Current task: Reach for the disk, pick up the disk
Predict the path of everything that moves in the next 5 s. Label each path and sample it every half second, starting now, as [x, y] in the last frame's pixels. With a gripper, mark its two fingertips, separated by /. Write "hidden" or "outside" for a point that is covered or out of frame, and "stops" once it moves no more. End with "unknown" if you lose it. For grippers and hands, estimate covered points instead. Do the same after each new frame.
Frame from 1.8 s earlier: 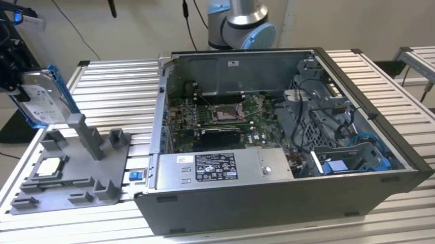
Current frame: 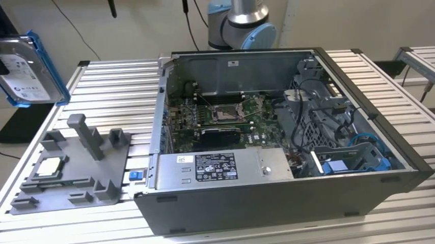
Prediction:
hard disk in blue caddy: [29, 70] [27, 69] [26, 68] [25, 66] [22, 63] [20, 60] [16, 55] [12, 49] [9, 43] [8, 38] [5, 30]
gripper: [6, 73]/[6, 73] [3, 70]/[3, 70] [3, 70]/[3, 70] [3, 70]/[3, 70] [1, 67]/[1, 67] outside outside outside outside outside outside

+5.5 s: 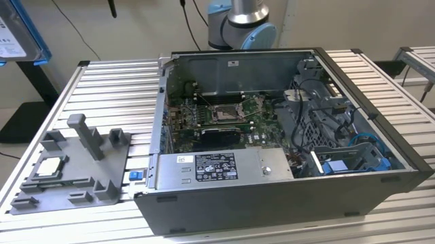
hard disk in blue caddy: [1, 20] [1, 15] [1, 10] [0, 5] [0, 2] [2, 1] [3, 1] [7, 1] [16, 1] [27, 1] [41, 1]

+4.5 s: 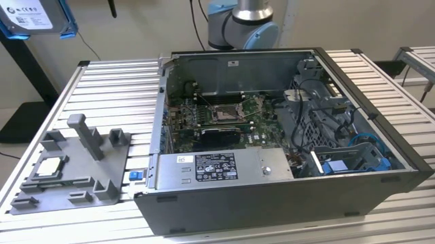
hard disk in blue caddy: [27, 1] [41, 1] [55, 2] [71, 3] [86, 4] [100, 5] [115, 6] [129, 8] [143, 9] [155, 9] [167, 10]
gripper: outside outside outside outside outside outside outside outside outside [140, 1]/[140, 1] [155, 2]/[155, 2]

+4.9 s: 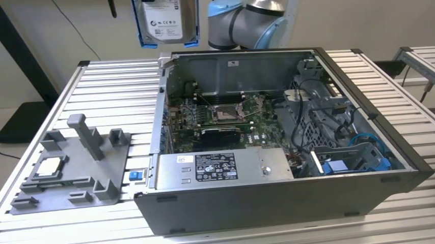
hard disk in blue caddy: [164, 10] [177, 10] [189, 11] [201, 11] [214, 11] [228, 10] [239, 10] [250, 9] [261, 8] [269, 8] [277, 7]
gripper: [152, 2]/[152, 2] [165, 2]/[165, 2] [177, 2]/[177, 2] [190, 1]/[190, 1] [202, 1]/[202, 1] [213, 1]/[213, 1] [226, 0]/[226, 0] outside outside outside outside

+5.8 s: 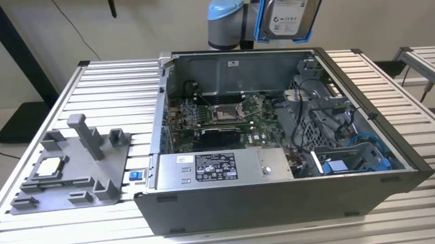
hard disk in blue caddy: [290, 7] [297, 6] [303, 6] [310, 6] [315, 6] [320, 5] [321, 6] [322, 6] [322, 6] [323, 7] [326, 8]
gripper: outside outside outside outside outside outside outside outside outside [313, 1]/[313, 1] [315, 3]/[315, 3]

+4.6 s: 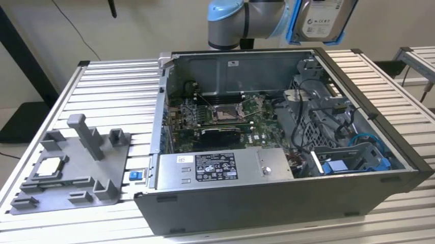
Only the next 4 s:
hard disk in blue caddy: [324, 7] [327, 9] [330, 10] [334, 12] [338, 14] [343, 18] [349, 23] [355, 28] [362, 33]
gripper: [313, 1]/[313, 1] [316, 4]/[316, 4] [318, 6]/[318, 6] [321, 9]/[321, 9] [324, 12]/[324, 12] [329, 16]/[329, 16] [335, 20]/[335, 20] [341, 25]/[341, 25] [348, 30]/[348, 30]

